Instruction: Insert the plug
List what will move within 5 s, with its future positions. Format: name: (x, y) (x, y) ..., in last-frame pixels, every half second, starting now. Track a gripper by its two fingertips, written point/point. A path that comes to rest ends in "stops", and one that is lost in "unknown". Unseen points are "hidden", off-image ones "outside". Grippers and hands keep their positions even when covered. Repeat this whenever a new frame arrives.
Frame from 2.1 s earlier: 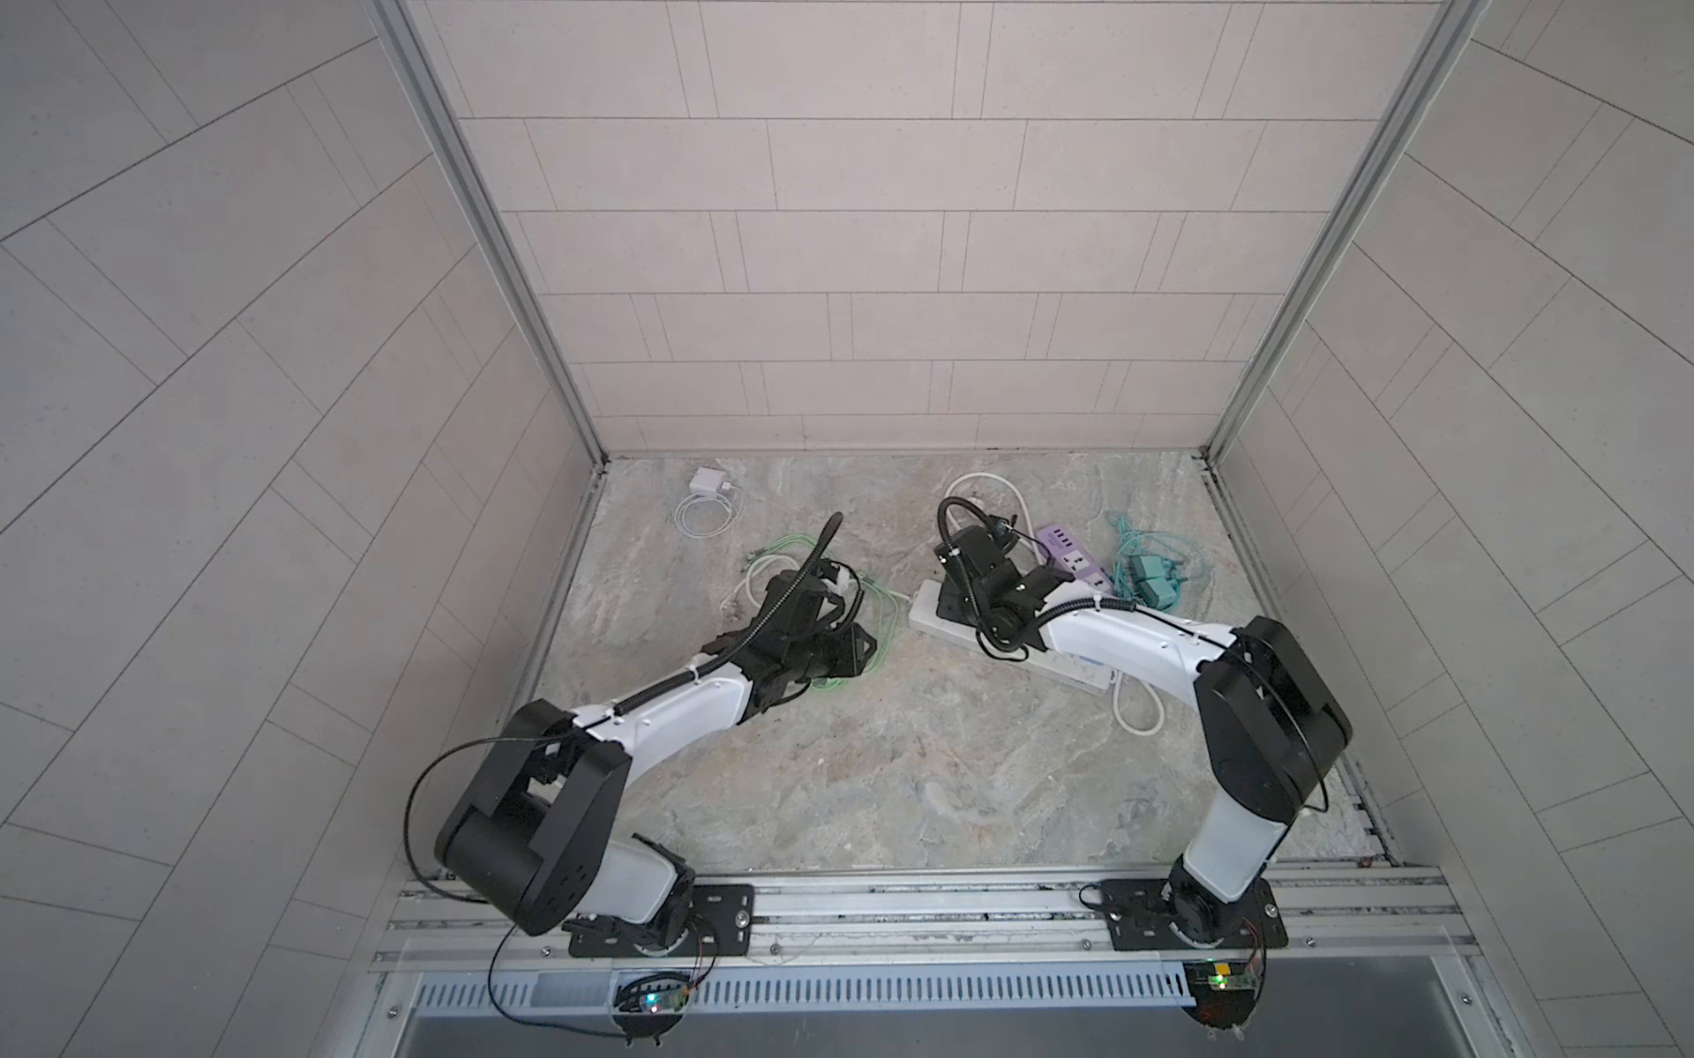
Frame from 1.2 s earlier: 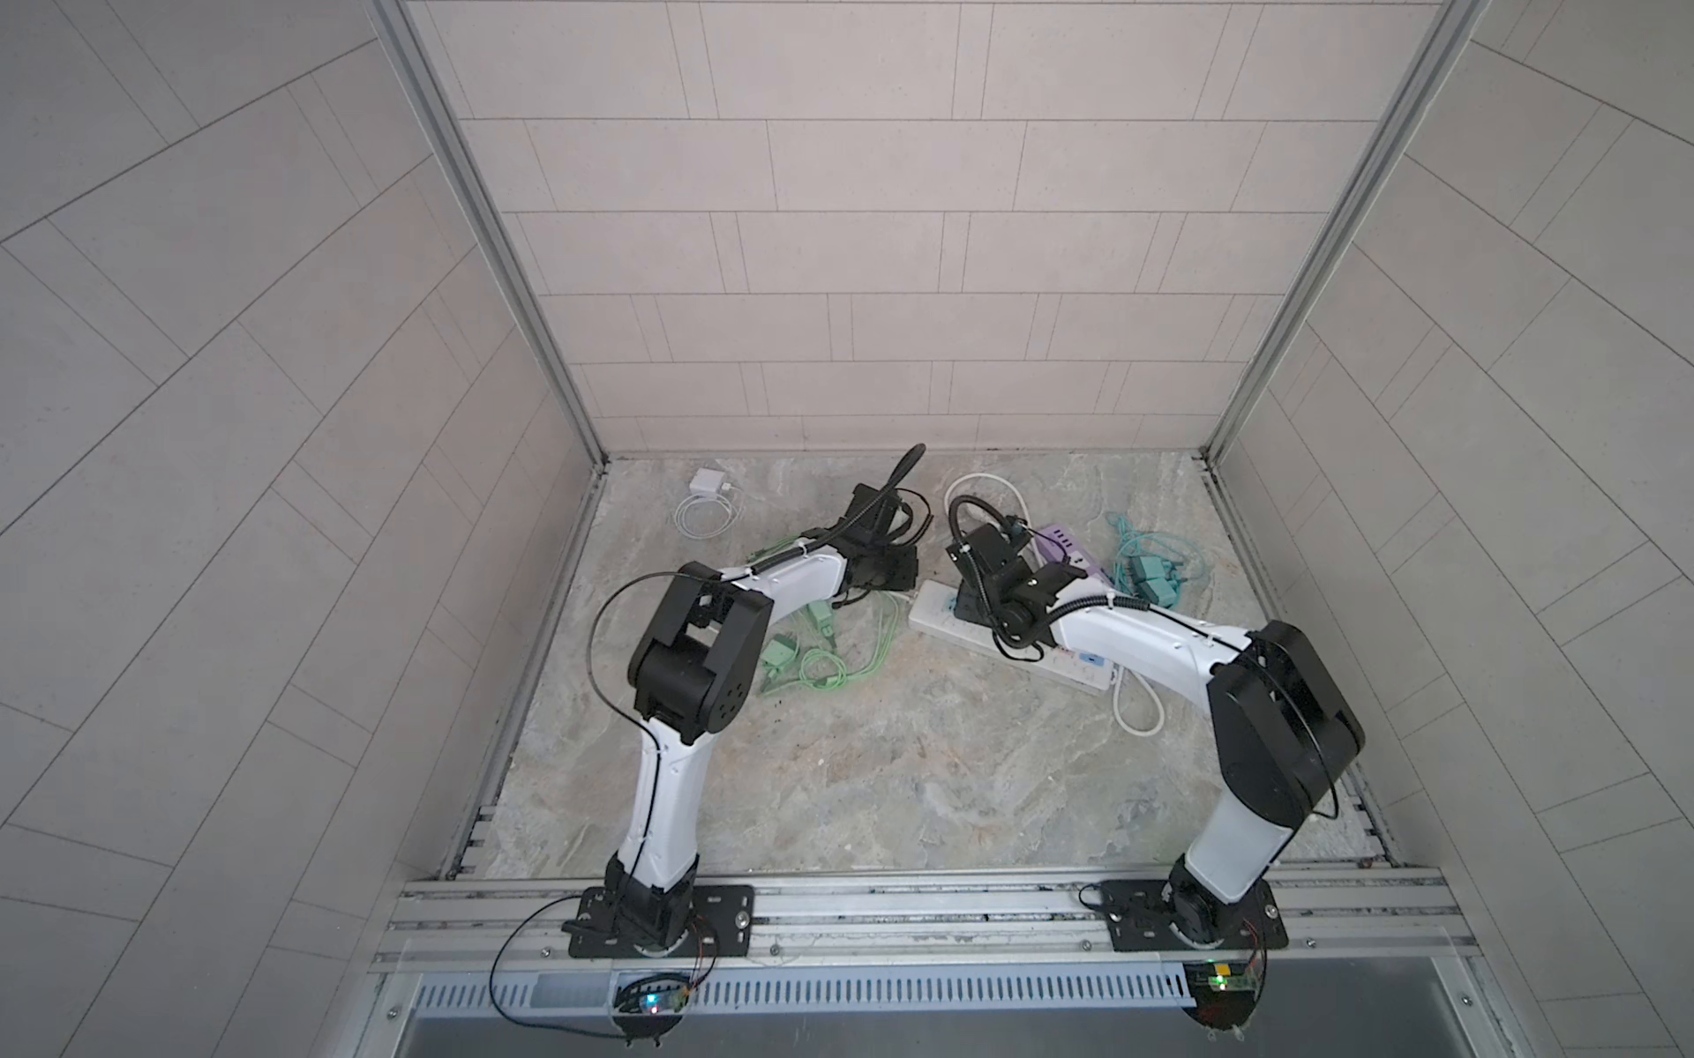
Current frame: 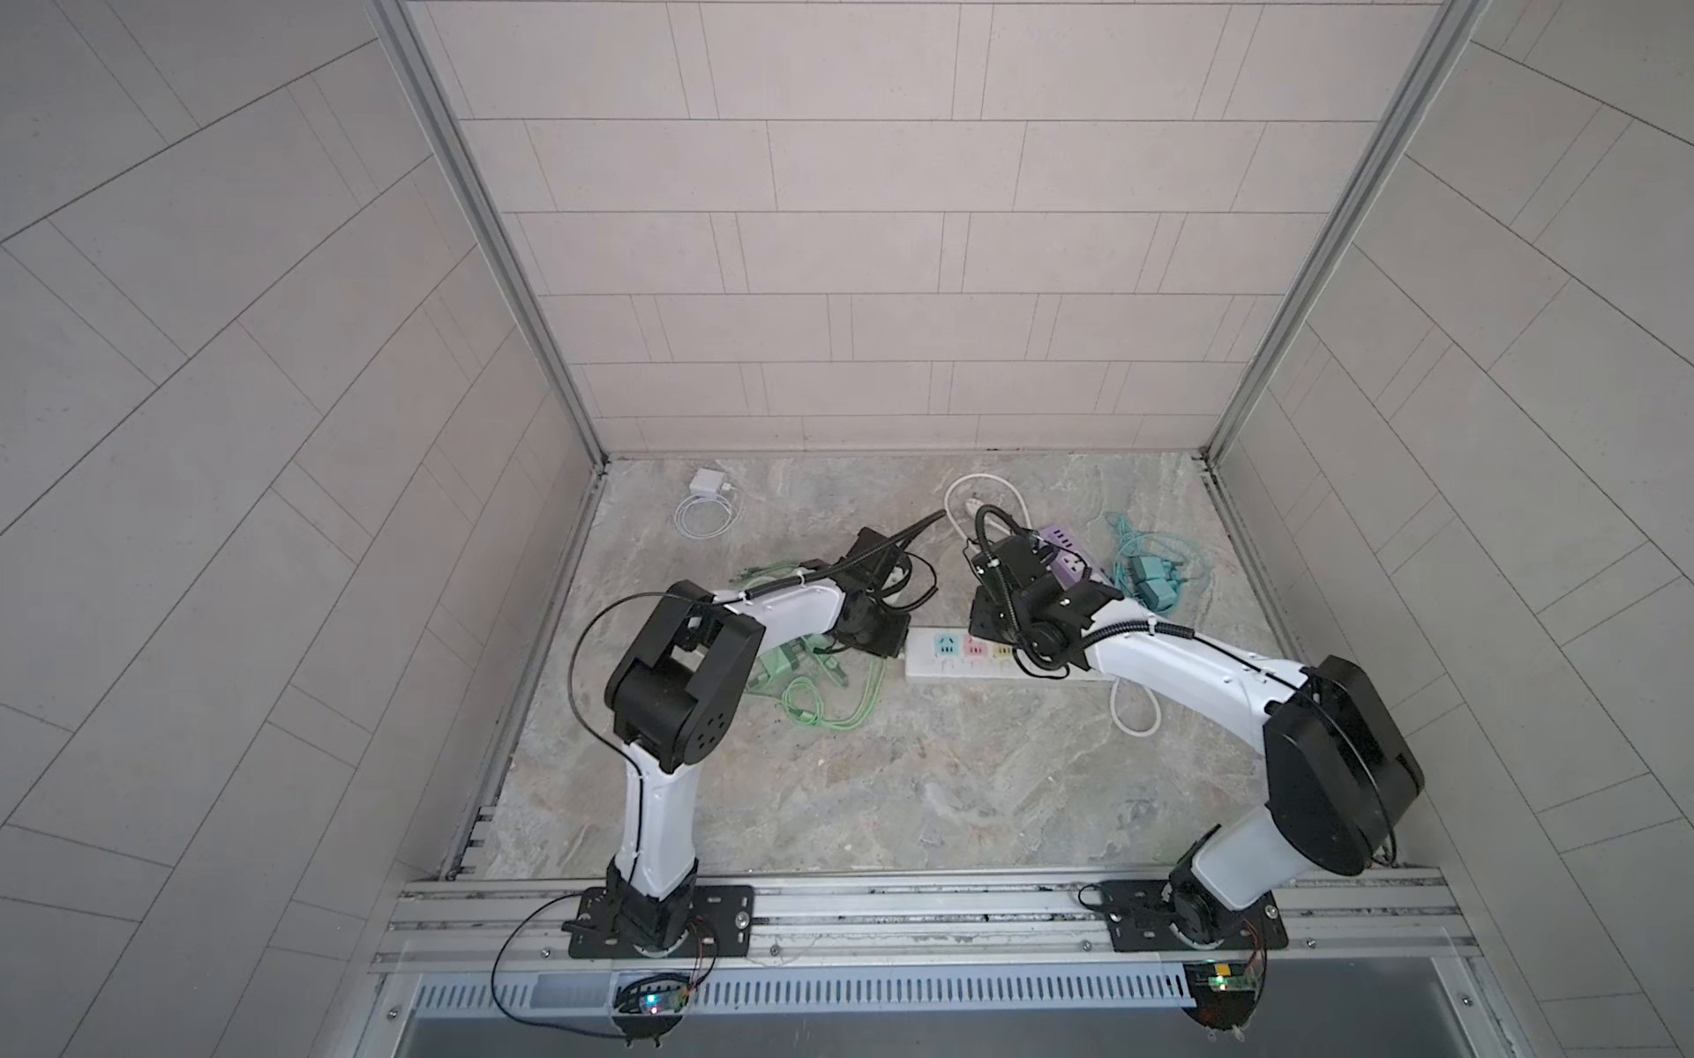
left gripper: (887, 653)/(905, 640) (868, 657)/(889, 649) (844, 645)/(868, 643) (829, 653)/(852, 648) (826, 653)/(850, 648) (824, 652)/(848, 648) (822, 651)/(845, 648) (816, 648)/(840, 645) (804, 640)/(828, 636) (774, 622)/(799, 615) (735, 567)/(766, 557)
right gripper: (971, 630)/(990, 637) (958, 651)/(976, 659) (948, 674)/(966, 682) (942, 677)/(961, 685) (932, 669)/(953, 677) (933, 670)/(954, 678) (934, 671)/(955, 679) (933, 671)/(954, 680) stops

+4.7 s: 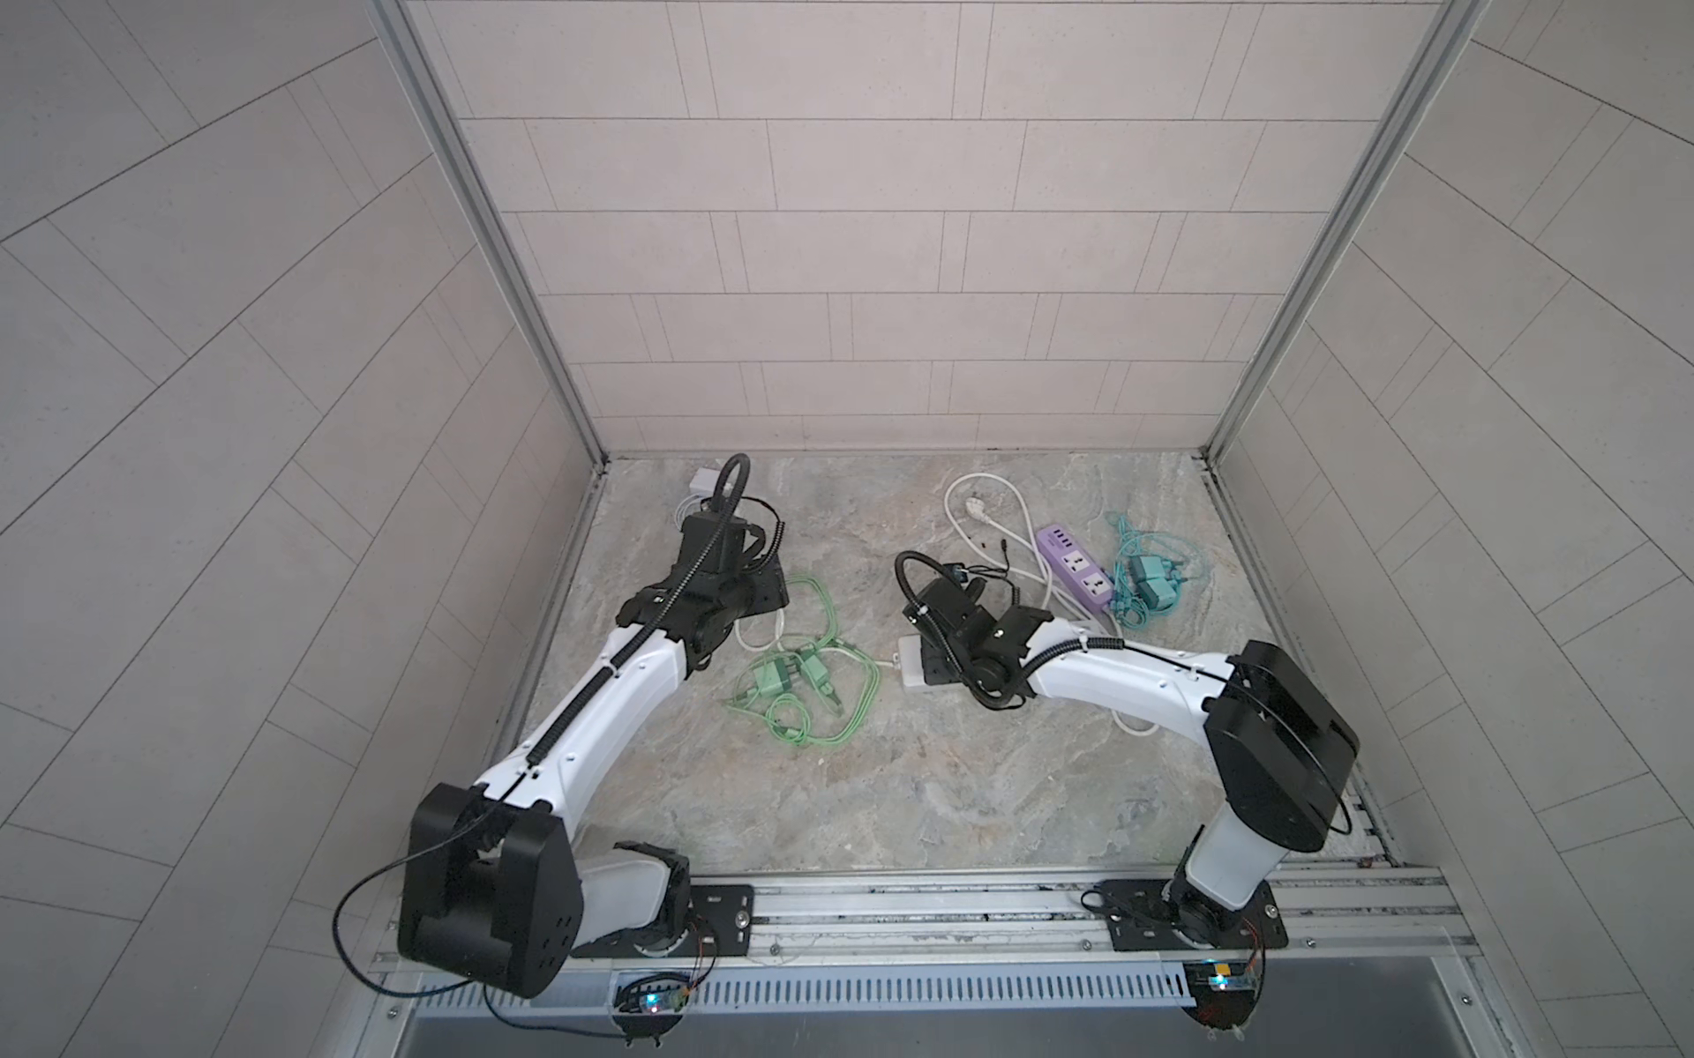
left gripper: (757, 611)/(783, 603) (721, 537)/(755, 526) (704, 498)/(744, 485) (699, 490)/(740, 477) (706, 495)/(741, 483) (719, 505)/(745, 494) (725, 527)/(749, 514) (773, 573)/(795, 560) (797, 570)/(819, 559) (795, 561)/(815, 551) (770, 574)/(789, 559)
right gripper: (926, 672)/(948, 680) (932, 649)/(949, 670) (933, 664)/(955, 690) (934, 692)/(964, 718) (938, 697)/(973, 725) (943, 700)/(984, 729) (953, 705)/(998, 738) stops

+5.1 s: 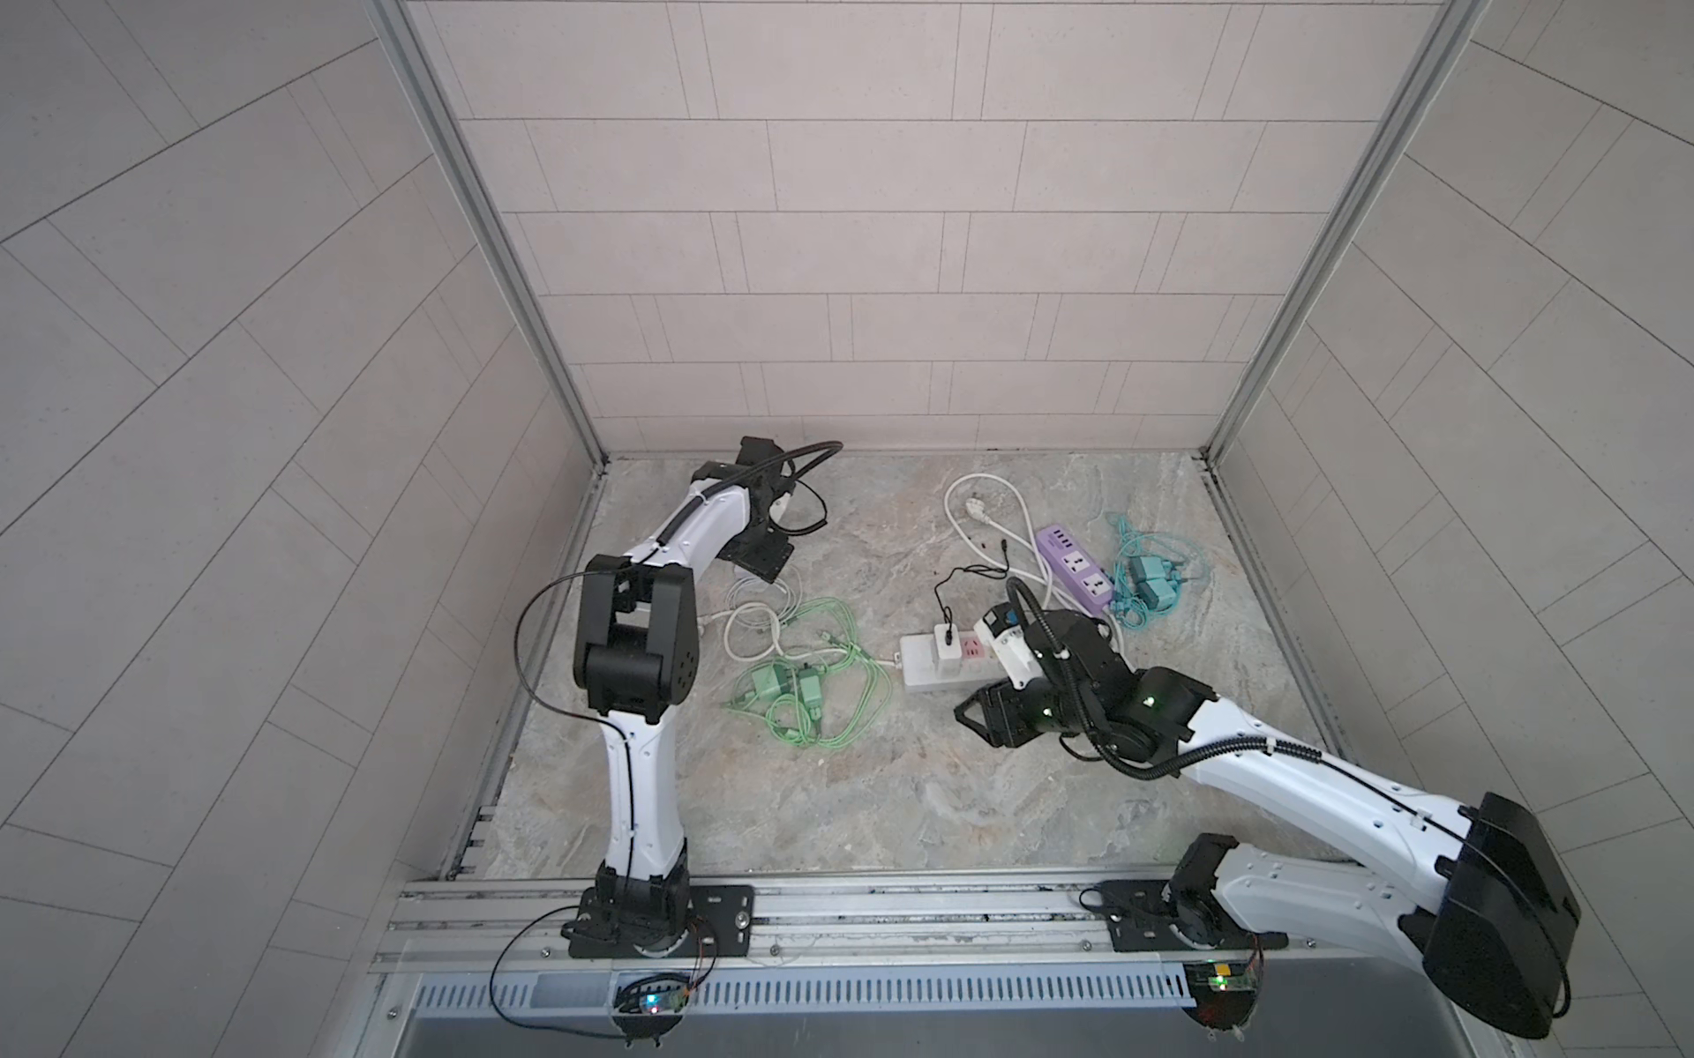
left gripper: (765, 577)/(783, 561) (760, 574)/(778, 558) (757, 579)/(778, 563) (757, 574)/(778, 558) (759, 574)/(780, 559) (772, 578)/(793, 561) (811, 585)/(829, 564) (860, 600)/(876, 576) (873, 608)/(888, 584) stops
right gripper: (953, 712)/(995, 746) (958, 717)/(1000, 749) (956, 717)/(998, 749) (956, 717)/(998, 749) (956, 714)/(998, 746) (955, 682)/(995, 717) (945, 583)/(979, 621) (916, 539)/(948, 569) (889, 546)/(917, 573) (883, 569)/(901, 598) (883, 576)/(899, 604)

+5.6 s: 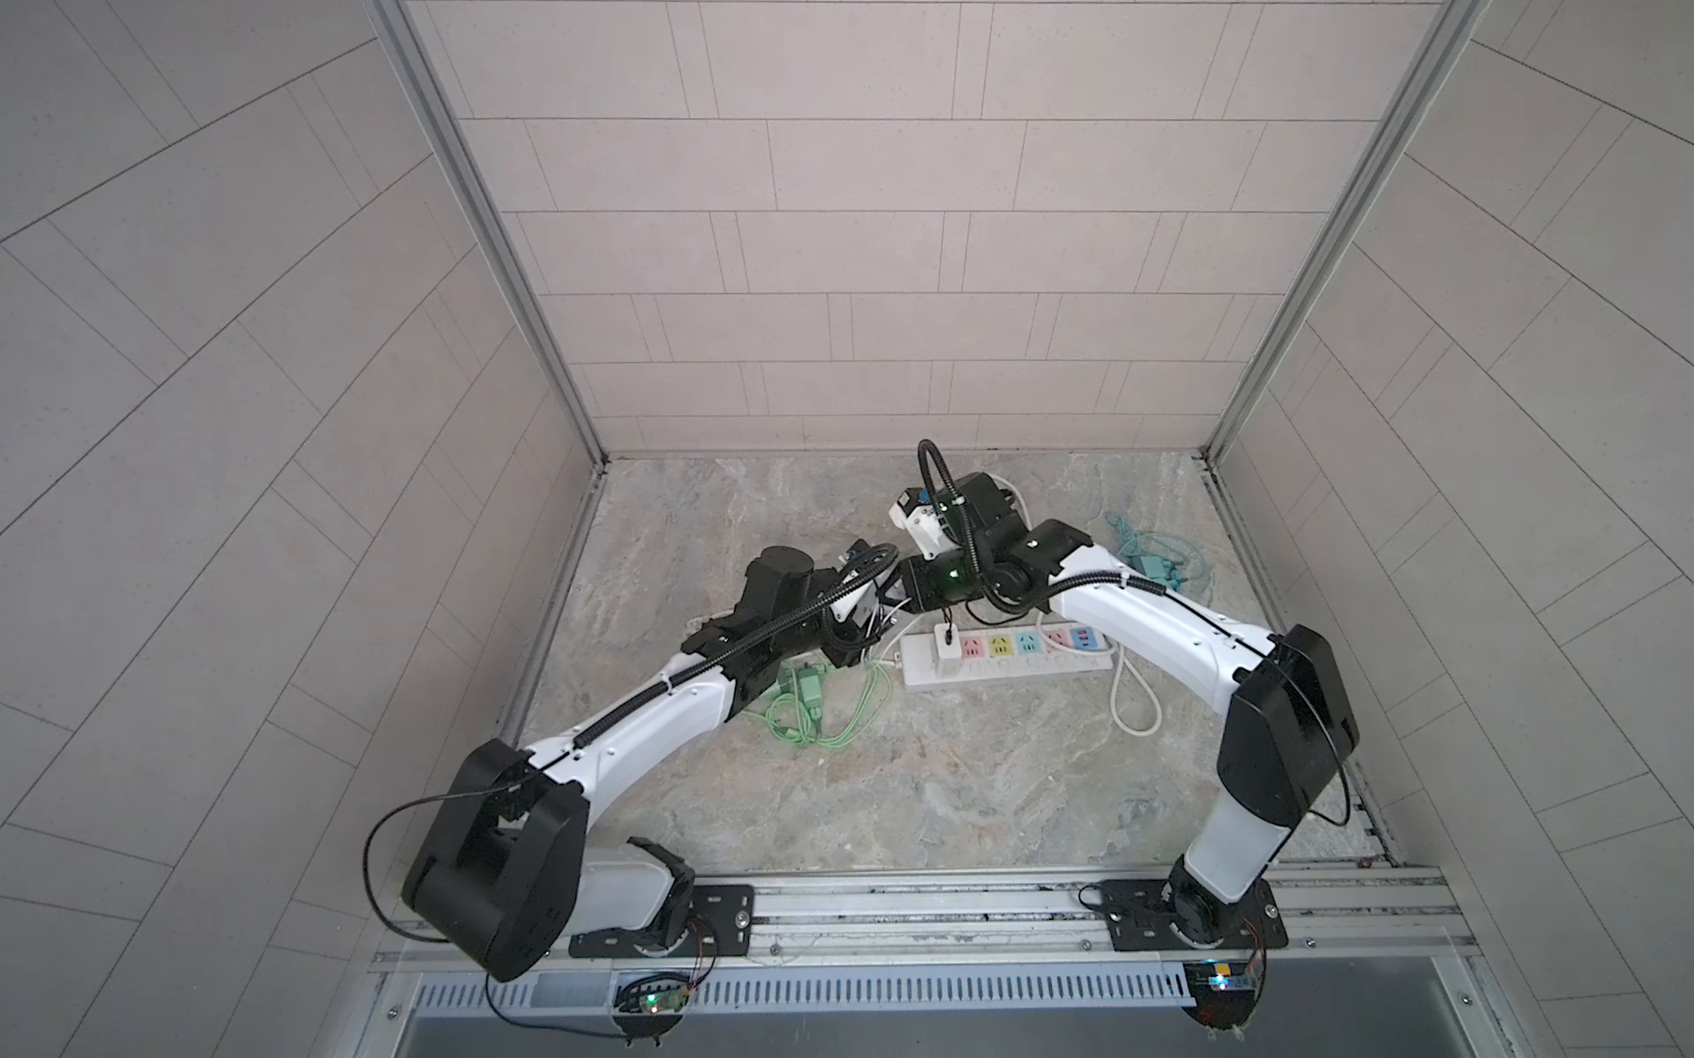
white power strip: (1006, 653) (1006, 653) (1006, 653) (1006, 653) (1006, 653) (1006, 653) (1006, 653) (1006, 653) (1004, 651) (970, 636) (917, 610)
white charger with white cable: (895, 590) (969, 598) (1035, 616) hidden hidden hidden (969, 643) (969, 643) hidden hidden hidden
white charger with black cable: (948, 640) (948, 640) (948, 640) (948, 640) (948, 640) (948, 640) (948, 640) (948, 640) (946, 639) (912, 628) (859, 605)
left gripper: (879, 619)/(895, 587) (844, 664)/(881, 619) (864, 691)/(900, 641) (873, 698)/(902, 648) (871, 699)/(897, 648) (868, 702)/(895, 651) (866, 706)/(893, 653) (863, 706)/(888, 653) (849, 699)/(872, 647) (787, 681)/(810, 626) (764, 681)/(781, 626)
right gripper: (887, 579)/(903, 606) (961, 590)/(987, 622) (1025, 625)/(1049, 654) (1035, 669)/(1051, 703) (992, 663)/(1007, 698) (976, 654)/(991, 686) (961, 645)/(975, 674) (955, 642)/(968, 671) (948, 640)/(962, 669) (913, 627)/(929, 656) (862, 601)/(877, 630)

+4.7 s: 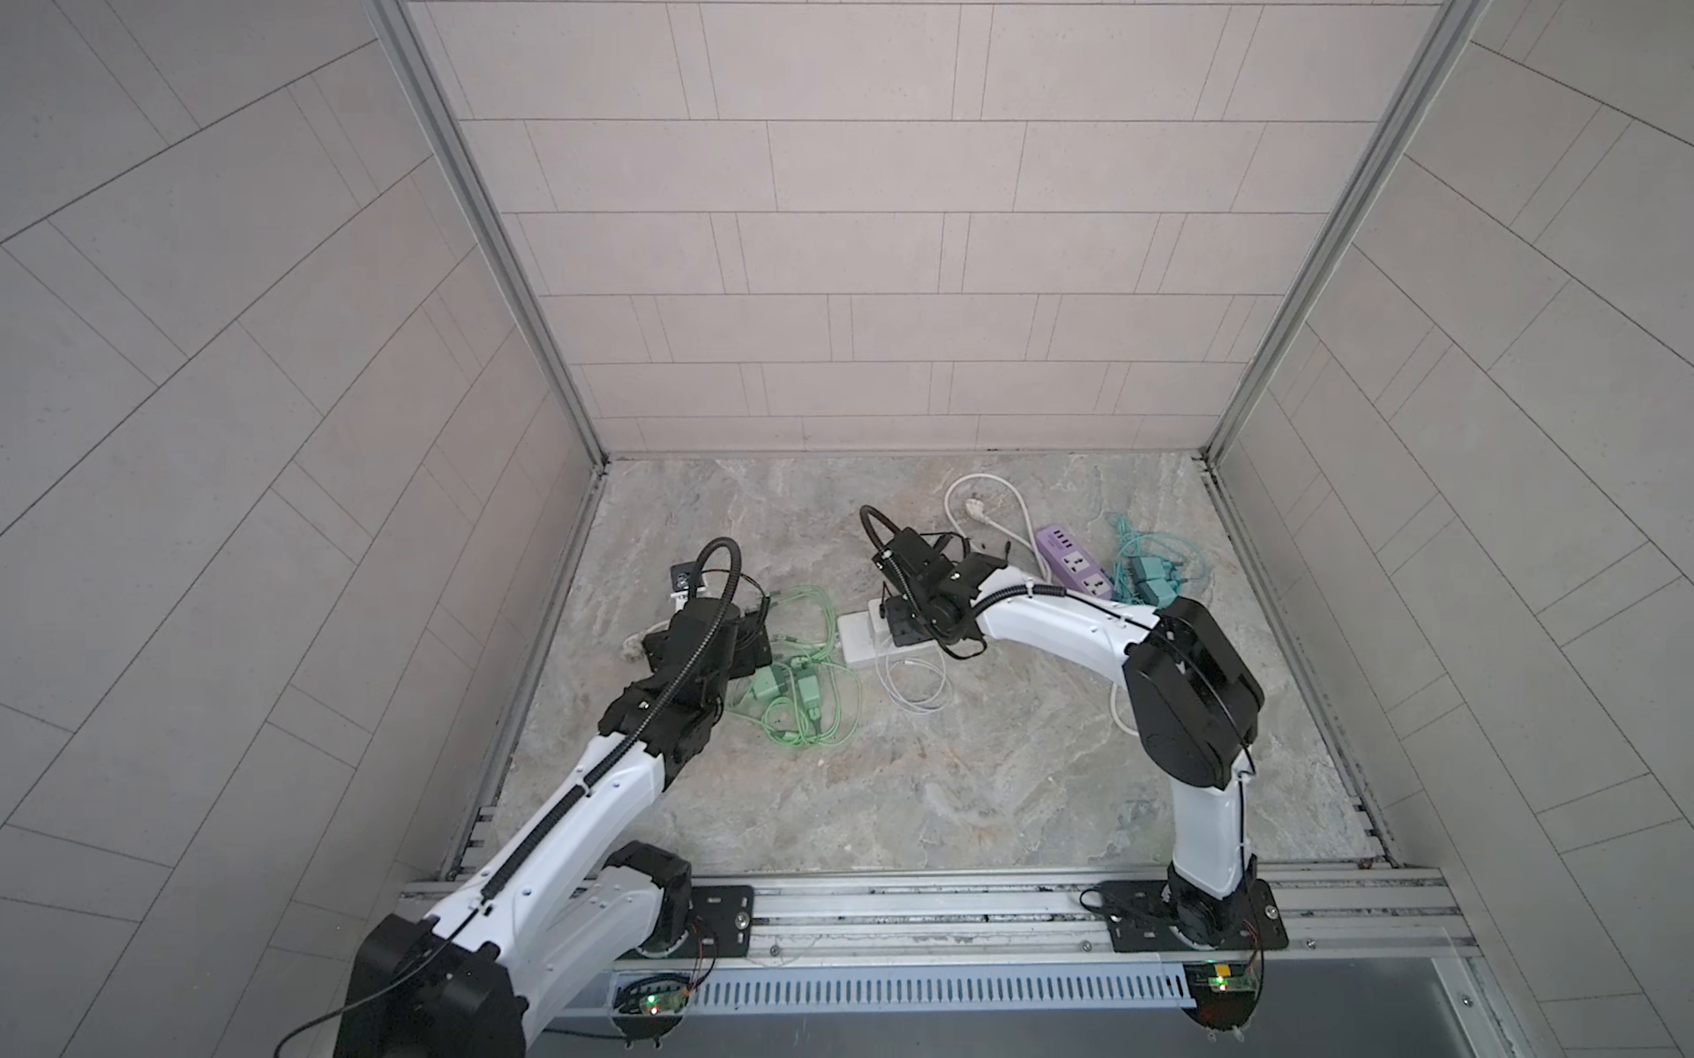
white power strip: (940, 624) (903, 600) stops
white charger with black cable: (881, 619) (844, 595) (844, 590) hidden hidden hidden hidden (844, 592) stops
green plug: (807, 682) (807, 682) hidden hidden hidden hidden hidden hidden (862, 689) stops
left gripper: (744, 674)/(770, 614) (778, 685)/(789, 635) (802, 701)/(834, 693) (811, 697)/(842, 691) (817, 697)/(845, 692) (817, 697)/(839, 692) (816, 693)/(836, 685) (828, 700)/(844, 682) (850, 694)/(864, 671) (851, 681)/(864, 660) (842, 682)/(855, 661)
right gripper: (881, 614)/(897, 643) (850, 592)/(863, 622) (863, 582)/(876, 614) (920, 615)/(933, 648) (960, 641)/(976, 676) (979, 658)/(1001, 698) (964, 692)/(995, 736) (929, 722)/(966, 771) (891, 721)/(928, 774) (853, 712)/(890, 767) (836, 701)/(871, 757)

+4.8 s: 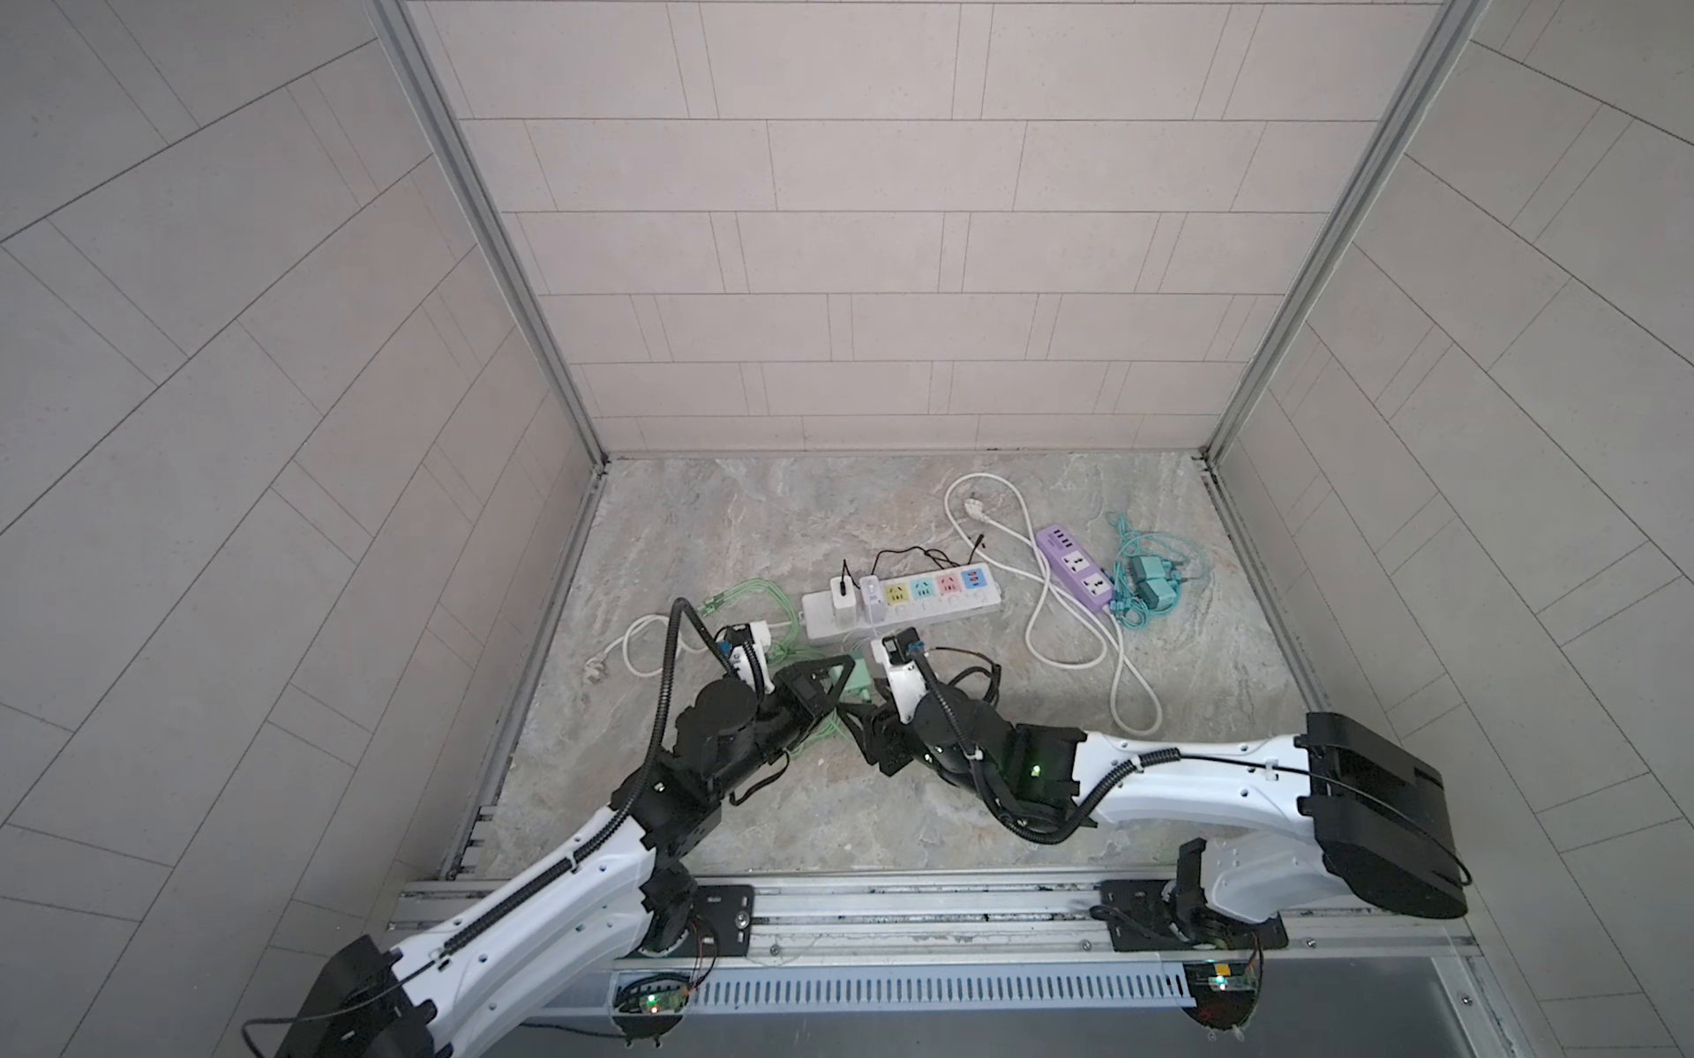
green plug: (858, 680) (853, 679) (850, 677) (885, 676) (945, 674) (948, 709) stops
left gripper: (844, 680)/(858, 659) (841, 683)/(854, 659) (839, 685)/(852, 656) (846, 713)/(867, 665) (858, 743)/(892, 685) (913, 738)/(900, 669) (904, 708)/(889, 653) (932, 738)/(926, 682) (940, 733)/(936, 681) (947, 726)/(942, 685) (953, 722)/(950, 696)
right gripper: (836, 704)/(873, 759) (836, 698)/(868, 744) (836, 693)/(863, 719) (877, 690)/(899, 696) (940, 690)/(963, 674) (942, 725)/(958, 698) stops

